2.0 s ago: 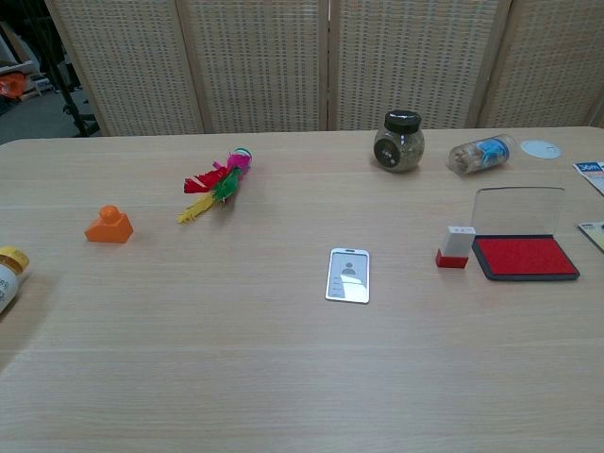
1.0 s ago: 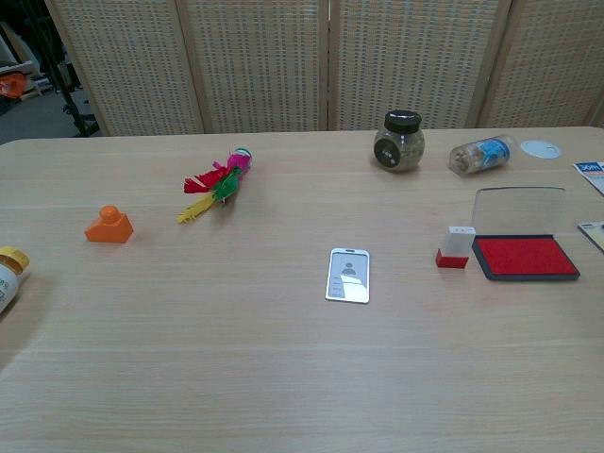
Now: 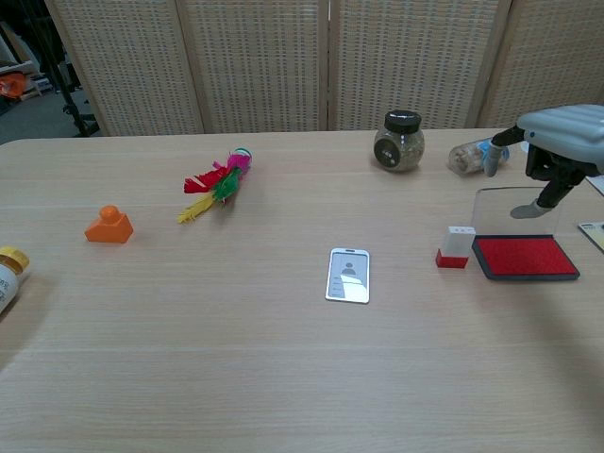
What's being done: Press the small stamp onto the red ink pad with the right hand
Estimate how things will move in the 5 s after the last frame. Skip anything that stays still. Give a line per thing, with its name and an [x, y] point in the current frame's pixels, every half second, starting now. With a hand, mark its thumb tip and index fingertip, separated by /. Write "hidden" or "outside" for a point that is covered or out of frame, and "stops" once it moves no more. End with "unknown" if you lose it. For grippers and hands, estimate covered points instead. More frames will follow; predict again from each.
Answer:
small white and red stamp: [455, 247] [455, 247] [455, 247] [455, 247] [455, 246] [456, 242] [490, 195] [539, 211] [533, 229] [532, 236] [533, 240]
right robot hand: [512, 213]/[490, 174] [491, 224]/[472, 194] [470, 238]/[453, 211] [466, 244]/[451, 219] [460, 239]/[452, 223] [460, 231]/[453, 222] [501, 183]/[493, 173] [550, 200]/[542, 190] [541, 218]/[534, 209] [539, 225]/[531, 216] [538, 229]/[531, 221]

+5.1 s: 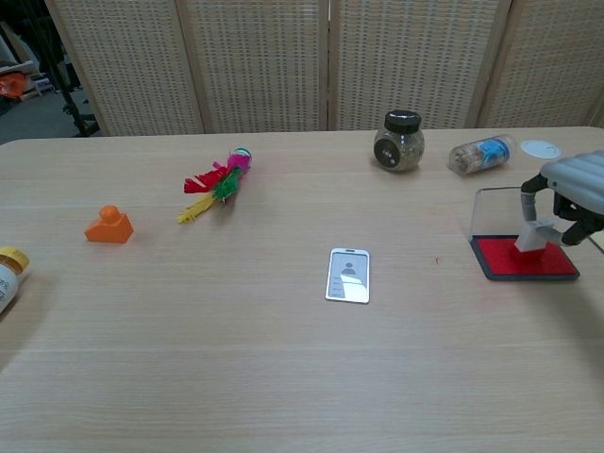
small white and red stamp: [533, 241] [532, 242] [531, 233] [530, 231] [522, 269] [511, 298] [509, 302] [507, 304] [508, 307] stops
right robot hand: [538, 230]/[530, 222] [536, 232]/[529, 223] [537, 223]/[530, 214] [539, 220]/[531, 210] [533, 260]/[521, 249] [520, 290]/[508, 279] [516, 292]/[504, 281] [515, 290]/[501, 280] [521, 288]/[502, 278] [526, 288]/[505, 277] outside

